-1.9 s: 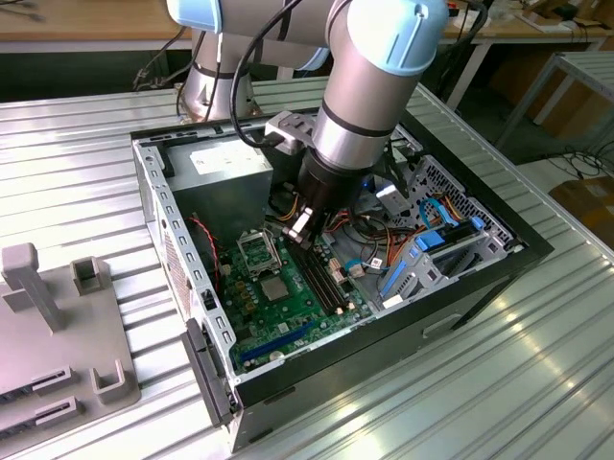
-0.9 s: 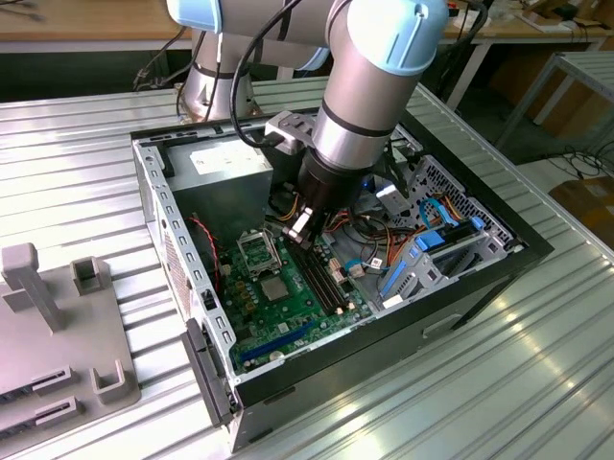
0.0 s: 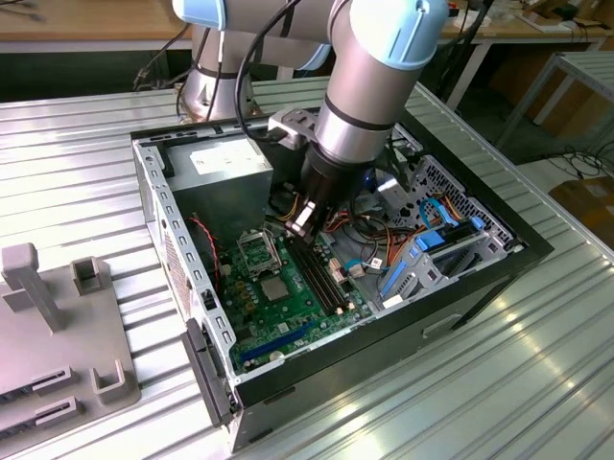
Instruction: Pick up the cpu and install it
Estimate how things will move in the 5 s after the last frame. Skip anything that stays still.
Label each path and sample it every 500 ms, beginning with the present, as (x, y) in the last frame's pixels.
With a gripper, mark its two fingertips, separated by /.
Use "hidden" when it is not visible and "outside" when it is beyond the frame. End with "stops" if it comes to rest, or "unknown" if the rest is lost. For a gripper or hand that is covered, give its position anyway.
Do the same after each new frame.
gripper: (305, 247)/(305, 247) (304, 240)/(304, 240) (303, 238)/(303, 238) (301, 235)/(301, 236) (300, 234)/(300, 235) (297, 230)/(297, 231) stops

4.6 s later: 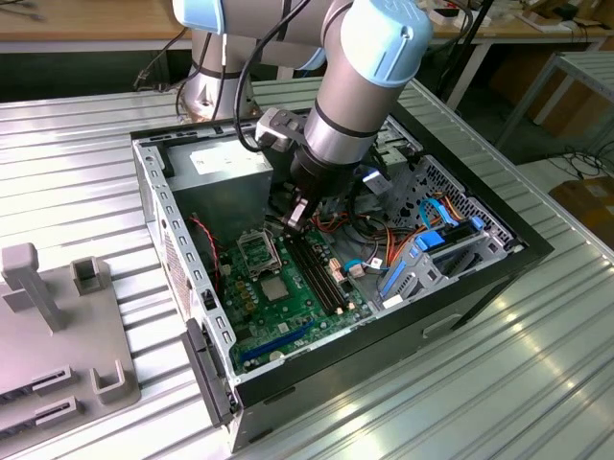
gripper: (292, 232)/(292, 233) (292, 232)/(292, 233) (292, 232)/(292, 233) (290, 229)/(290, 230) (289, 231)/(289, 231) (286, 231)/(286, 231) (284, 231)/(284, 231) (283, 234)/(283, 234) stops

